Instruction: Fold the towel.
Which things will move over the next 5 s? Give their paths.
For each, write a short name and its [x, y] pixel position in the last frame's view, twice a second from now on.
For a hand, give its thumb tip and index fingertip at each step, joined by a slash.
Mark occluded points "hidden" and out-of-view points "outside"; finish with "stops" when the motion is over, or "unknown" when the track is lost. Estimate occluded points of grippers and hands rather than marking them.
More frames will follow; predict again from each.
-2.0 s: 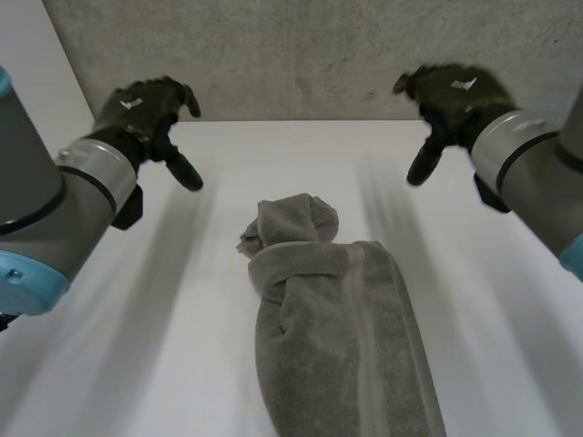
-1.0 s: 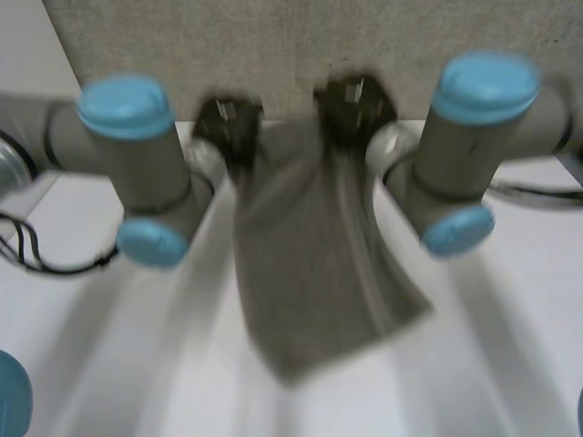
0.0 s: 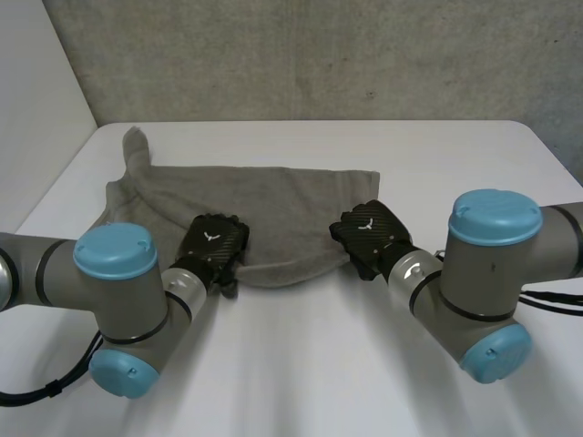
grey towel: [235, 223] [260, 229] [284, 236] [284, 237] [284, 238] [289, 223] [294, 204] [310, 201] [284, 113] [282, 126] [305, 223]
left robot hand: [230, 291]/[242, 255] [189, 286]/[200, 249] [148, 280]/[159, 244] [151, 306]/[160, 258] [154, 308]/[161, 261] [134, 261]/[139, 227] [107, 204]/[111, 184] [69, 126]/[71, 104] outside outside [84, 187]/[89, 168]
right robot hand: [364, 276]/[343, 247] [420, 261]/[404, 237] [475, 246]/[465, 227] [470, 256]/[459, 235] [467, 263]/[455, 240] [478, 234]/[467, 211] [493, 195]/[482, 174] [521, 107]/[503, 83] [495, 47]/[483, 25] [487, 94]/[474, 75] [502, 203]/[478, 184]

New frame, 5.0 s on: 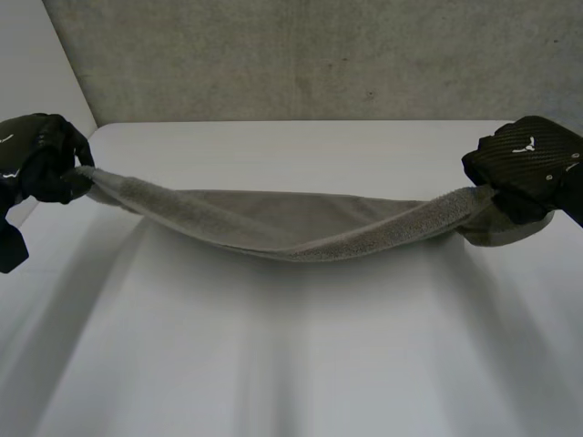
grey towel: [305, 223] [310, 222] [315, 222] [321, 221] [317, 226] [315, 228] [316, 228] [332, 228] [377, 228] [324, 231] [314, 232]
left robot hand: [84, 187]/[89, 168] [98, 192]/[104, 164] [113, 198]/[118, 160] [128, 204]/[133, 156] [144, 234]/[154, 198] [154, 250]/[161, 220] [157, 252]/[160, 222] [157, 251]/[159, 220] [152, 250]/[160, 215] [166, 245]/[176, 207] [233, 241]/[249, 197]
right robot hand: [502, 203]/[478, 184] [490, 195]/[463, 168] [479, 187]/[448, 152] [467, 179]/[433, 136] [462, 212]/[434, 160] [463, 247]/[442, 198] [470, 262]/[453, 224] [500, 253]/[484, 226] [520, 217]/[502, 192] [309, 212]/[286, 183] [380, 262]/[345, 211]

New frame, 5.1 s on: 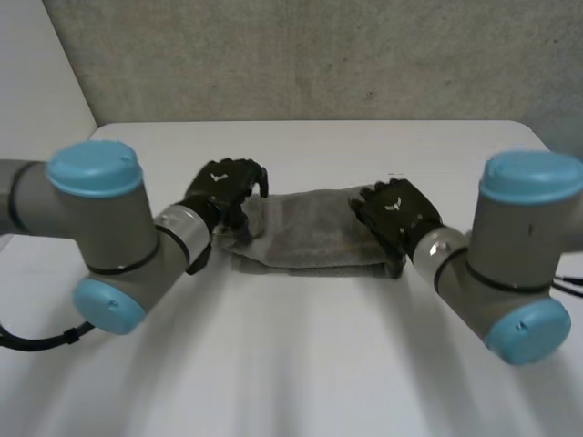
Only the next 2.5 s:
grey towel: [312, 232] [310, 232] [308, 232] [333, 260] [330, 276] [311, 275]
left robot hand: [246, 240]/[264, 195] [232, 243]/[239, 199] [219, 246]/[213, 204] [209, 284]/[211, 237] [209, 220]/[197, 168] [229, 242]/[240, 183]
right robot hand: [394, 272]/[357, 217] [397, 274]/[369, 230] [399, 275]/[381, 243] [443, 309]/[421, 278] [373, 252]/[349, 221] [304, 311]/[272, 264]

